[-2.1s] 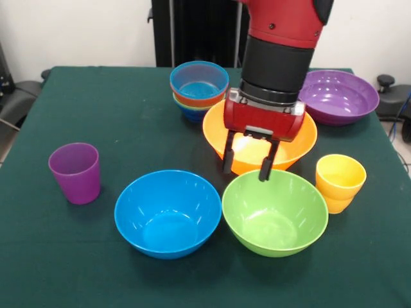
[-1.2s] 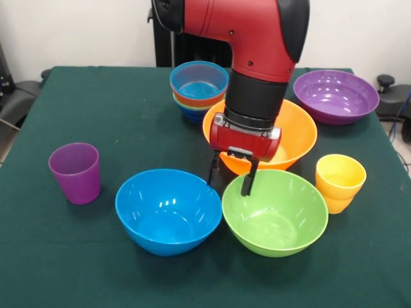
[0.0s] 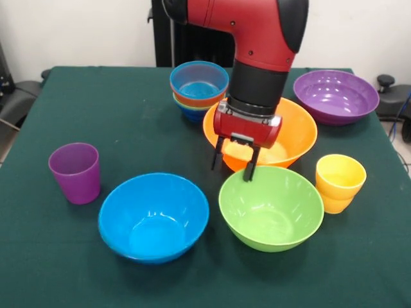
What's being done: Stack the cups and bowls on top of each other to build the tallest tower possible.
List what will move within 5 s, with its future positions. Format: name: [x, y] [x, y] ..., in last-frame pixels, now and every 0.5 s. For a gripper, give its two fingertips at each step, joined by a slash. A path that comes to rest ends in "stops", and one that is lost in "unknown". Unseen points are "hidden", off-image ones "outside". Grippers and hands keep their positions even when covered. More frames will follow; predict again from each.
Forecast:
large green bowl: [271, 209] [271, 209] [271, 209] [271, 209] [270, 206] [270, 203] [272, 204] [275, 205] [284, 198] [299, 184] [314, 171]
yellow cup: [340, 183] [340, 183] [340, 183] [340, 183] [340, 183] [340, 183] [340, 183] [340, 183] [342, 180] [345, 173] [341, 176]
gripper: [245, 182]/[222, 175] [260, 171]/[236, 165] [261, 173]/[237, 166] [259, 177]/[235, 171] [256, 184]/[233, 177] [249, 189]/[226, 183] [239, 188]/[238, 188] [238, 189]/[237, 189] [243, 185]/[243, 185] [256, 175]/[256, 175] [267, 162]/[267, 162]

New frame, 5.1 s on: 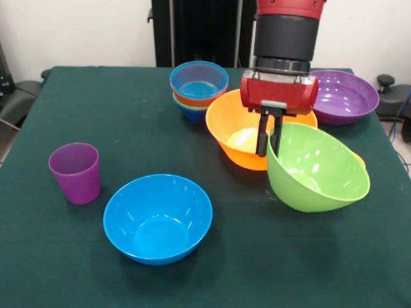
large green bowl: [317, 168] [311, 137] [292, 104] [278, 79] [268, 65] [248, 58] [230, 54] [221, 53] [217, 54] [213, 56] [209, 58]
gripper: [269, 159]/[269, 159] [264, 131]/[264, 131] [242, 97]/[242, 97] [230, 70]/[230, 70] [224, 58]/[224, 58] [210, 53]/[210, 53] [194, 49]/[194, 49] [186, 48]/[186, 48] [184, 50]/[184, 50] [178, 52]/[178, 52] [177, 54]/[177, 54]

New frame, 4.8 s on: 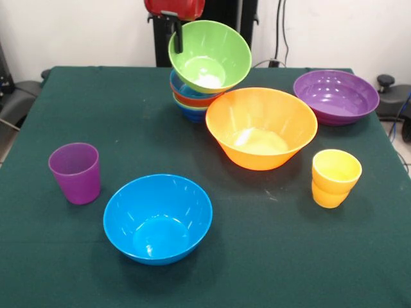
large green bowl: [210, 56] [209, 61] [215, 67] [213, 68] [212, 68] [212, 68] [209, 67] [206, 66] stops
gripper: [177, 53]/[177, 53] [177, 58]/[177, 58] [184, 67]/[184, 67] [183, 69]/[183, 69] [182, 69]/[182, 69] [182, 69]/[182, 69] [179, 67]/[179, 67] [174, 62]/[174, 62] [175, 63]/[175, 63] [175, 65]/[175, 65] [175, 67]/[175, 67]

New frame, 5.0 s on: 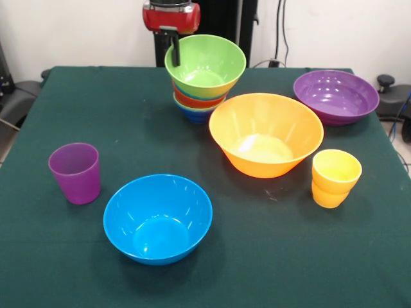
gripper: [175, 67]/[175, 67] [175, 67]/[175, 67] [175, 68]/[175, 68] [187, 71]/[168, 69] [183, 74]/[182, 74] [183, 75]/[182, 75] [183, 75]/[181, 75] [183, 76]/[182, 76] [184, 77]/[182, 76] [184, 76]/[182, 76] [176, 71]/[174, 71]

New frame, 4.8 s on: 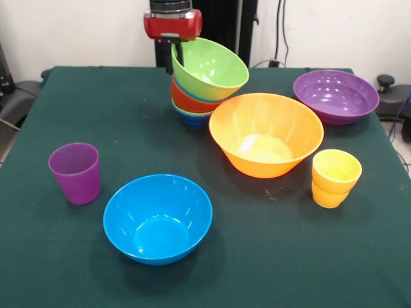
large green bowl: [209, 69] [209, 66] [212, 65] [223, 69] [215, 70] [211, 71] [213, 71] [214, 74] [205, 76] [199, 77] [197, 78]
large orange bowl: [266, 135] [266, 135] [267, 136] [273, 139] stops
stack of small colourful bowls: [200, 96] [199, 95] [201, 95] [212, 96] [209, 96] [208, 97] [209, 97] [209, 98] [203, 100] [198, 102] [197, 103]
gripper: [179, 74]/[178, 74] [174, 68]/[173, 68] [182, 70]/[180, 70] [195, 76]/[194, 76] [191, 80]/[189, 80] [189, 81]/[187, 81] [189, 81]/[188, 81] [189, 82]/[188, 82] [180, 84]/[178, 84] [169, 84]/[168, 83] [170, 85]/[168, 85]

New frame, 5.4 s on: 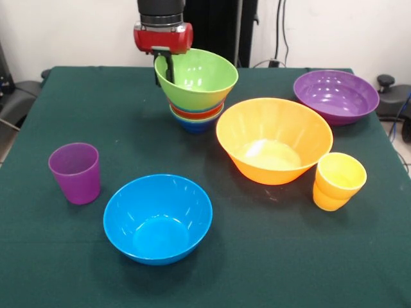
gripper: [169, 87]/[168, 87] [172, 89]/[170, 89] [177, 90]/[175, 90] [178, 90]/[176, 90] [178, 89]/[176, 89] [178, 89]/[176, 89] [178, 88]/[177, 88] [178, 86]/[177, 86] stops

